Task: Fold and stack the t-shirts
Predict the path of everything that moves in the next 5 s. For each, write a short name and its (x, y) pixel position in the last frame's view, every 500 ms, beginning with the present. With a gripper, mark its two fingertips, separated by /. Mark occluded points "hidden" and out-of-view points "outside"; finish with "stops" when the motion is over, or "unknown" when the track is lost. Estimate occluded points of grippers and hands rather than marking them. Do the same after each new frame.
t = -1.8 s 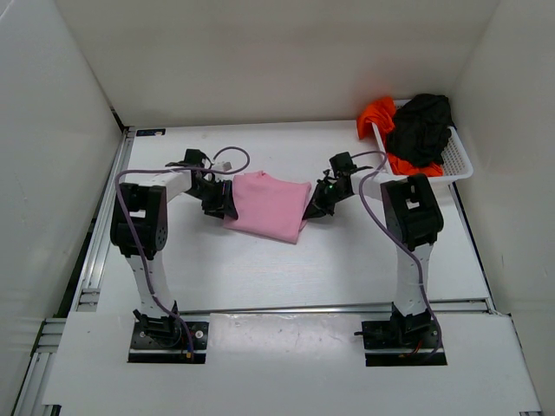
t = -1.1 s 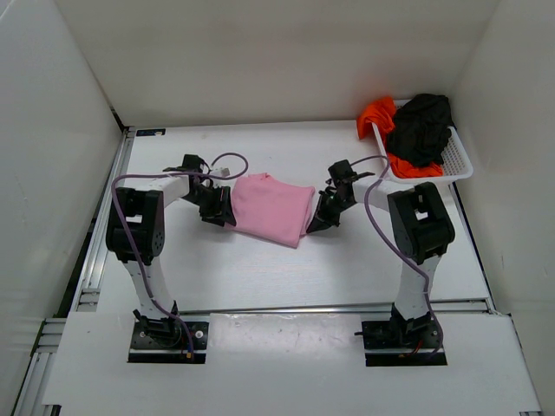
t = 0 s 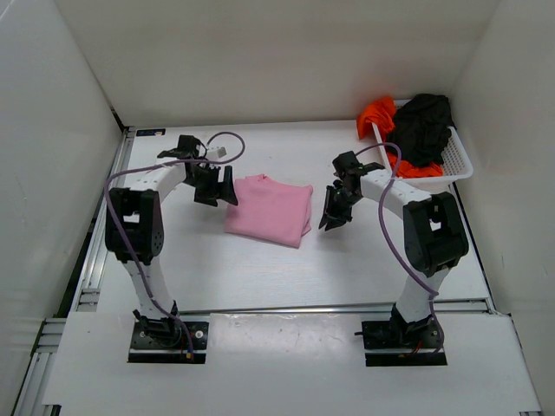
pink t-shirt: (270, 211) (269, 211) (249, 201) (192, 164) (171, 148) (157, 146) stops
black t-shirt: (420, 129) (420, 129) (420, 129) (420, 129) (420, 129) (420, 129) (420, 129) (420, 129) (419, 126) (425, 113) (348, 154)
robot's left gripper: (219, 205)/(237, 204) (239, 210)/(240, 210) (223, 196)/(223, 196) (163, 164)/(163, 164) (142, 150)/(142, 150) (112, 151)/(134, 144) (133, 127)/(158, 123) (140, 125)/(170, 122) (150, 176)/(177, 173) (142, 177)/(171, 174) (129, 184)/(161, 180)
robot's right gripper: (320, 228)/(324, 229) (323, 229)/(327, 231) (337, 224)/(342, 226) (344, 219)/(349, 220) (348, 218)/(353, 220) (347, 220)/(353, 221) (342, 167)/(362, 174) (408, 131)/(422, 149) (409, 136)/(409, 136) (449, 71)/(449, 71) (369, 77)/(369, 77)

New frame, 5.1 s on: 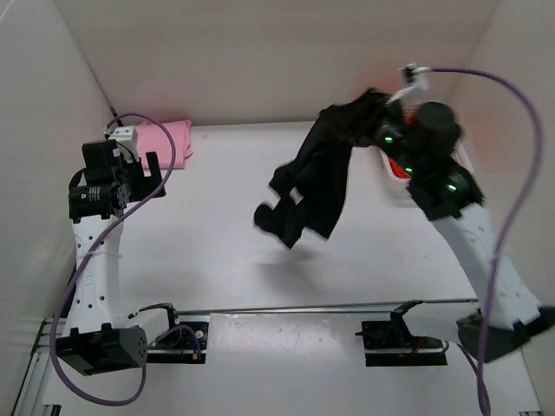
black t-shirt: (317, 171) (287, 222) (274, 247) (291, 241) (304, 238) (306, 239) (304, 236) (298, 203) (293, 181) (300, 211) (306, 231)
robot's left gripper: (130, 189)/(162, 185) (140, 207)/(170, 203) (145, 213)/(175, 208) (147, 216)/(176, 211) (153, 217)/(181, 213) (189, 228)/(214, 230) (235, 241)/(255, 252) (238, 199)/(238, 199) (212, 223)/(229, 232) (217, 218)/(238, 228) (263, 179)/(280, 186)
robot's right gripper: (322, 109)/(338, 113) (282, 226)/(307, 225) (265, 267)/(283, 262) (300, 245)/(300, 245) (372, 226)/(397, 239) (339, 265)/(360, 273) (331, 264)/(333, 265) (348, 180)/(348, 180) (343, 218)/(343, 218) (343, 251)/(343, 251) (351, 296)/(351, 296)

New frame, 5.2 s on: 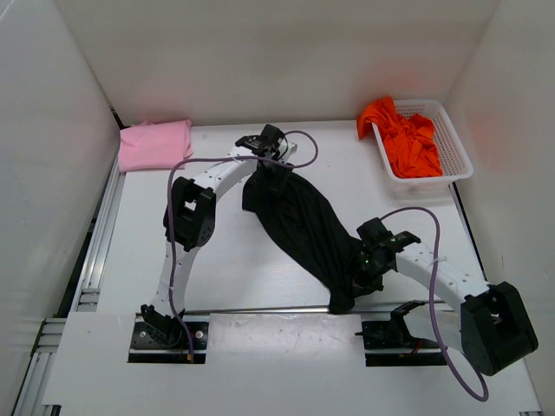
black t-shirt: (306, 231) (306, 232) (300, 199) (291, 171) (283, 236) (283, 236) (283, 236) (283, 236) (283, 236) (283, 235) (282, 204)
robot's left gripper: (266, 190)/(280, 197) (265, 205)/(277, 210) (262, 175)/(262, 175) (208, 158)/(208, 158) (176, 264)/(196, 266) (174, 254)/(196, 255) (204, 250)/(223, 255) (215, 256)/(215, 256) (204, 253)/(223, 258) (215, 261)/(215, 261) (197, 178)/(197, 178)
robot's right gripper: (351, 295)/(351, 295) (351, 294)/(351, 294) (352, 217)/(352, 217) (350, 196)/(350, 196) (342, 278)/(357, 285) (356, 267)/(372, 275) (356, 273)/(372, 281) (361, 287)/(370, 291) (356, 281)/(370, 289) (359, 281)/(359, 281) (358, 180)/(358, 180)

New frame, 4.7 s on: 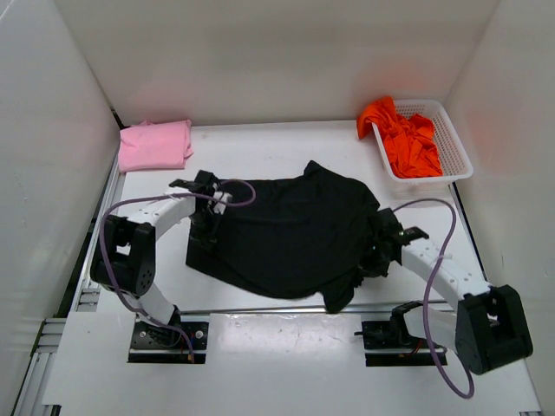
black t-shirt: (283, 235) (282, 178) (284, 174) (287, 210) (289, 224) (289, 221) (289, 221) (289, 221) (288, 220) (286, 208) (278, 143)
robot's left gripper: (211, 250)/(211, 250) (160, 120)/(160, 120) (178, 256)/(178, 256) (175, 276)/(175, 276) (183, 231)/(183, 231) (185, 242)/(185, 242) (186, 242)/(186, 242) (186, 243)/(186, 243) (186, 243)/(186, 243) (185, 170)/(185, 170) (174, 160)/(174, 160)
robot's right gripper: (359, 273)/(359, 273) (376, 117)/(376, 117) (352, 281)/(352, 281) (350, 285)/(350, 285) (322, 201)/(335, 207) (336, 222)/(343, 225) (335, 229)/(347, 234) (338, 228)/(341, 229) (340, 223)/(343, 224) (337, 142)/(337, 142) (369, 143)/(369, 143)

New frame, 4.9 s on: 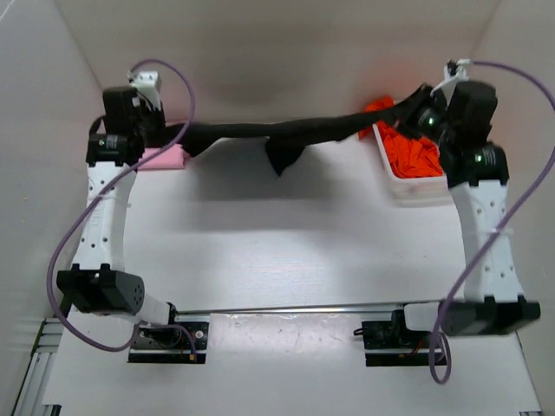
black t-shirt: (281, 135) (264, 198) (262, 232) (260, 185) (261, 151) (266, 195) (269, 228) (268, 219) (268, 215) stops
robot's left gripper: (167, 134)/(167, 134) (175, 249)/(175, 249) (168, 268)/(168, 268) (166, 161)/(166, 161) (171, 139)/(171, 139) (177, 248)/(177, 248) (172, 259)/(172, 259) (177, 246)/(177, 246) (175, 240)/(175, 240) (176, 238)/(176, 238) (176, 234)/(176, 234)
robot's right gripper: (377, 113)/(377, 113) (352, 276)/(352, 276) (348, 276)/(348, 276) (358, 148)/(358, 148) (385, 134)/(385, 134) (358, 265)/(358, 265) (352, 274)/(352, 274) (351, 228)/(351, 228) (352, 211)/(352, 211) (343, 207)/(343, 207) (344, 200)/(344, 200)

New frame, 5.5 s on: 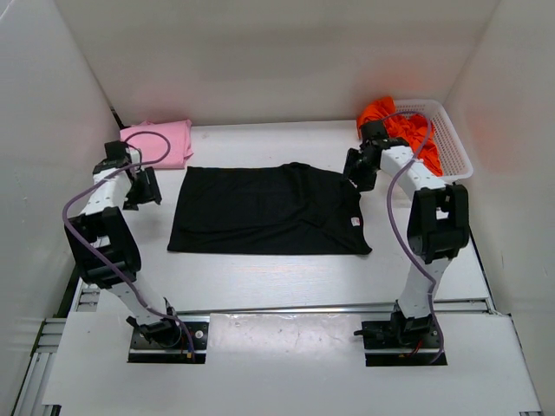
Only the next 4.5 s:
black t-shirt: (268, 210) (268, 210) (268, 211) (267, 219) (264, 238) stops
robot's left gripper: (140, 208)/(160, 203) (160, 254)/(180, 248) (175, 247)/(176, 247) (169, 257)/(169, 257) (151, 243)/(170, 241) (297, 248)/(304, 260) (322, 253)/(327, 262) (319, 259)/(320, 260) (313, 249)/(314, 250) (283, 215)/(298, 231)
robot's right gripper: (342, 186)/(355, 191) (350, 242)/(373, 250) (355, 244)/(363, 249) (360, 259)/(360, 259) (356, 286)/(356, 286) stops

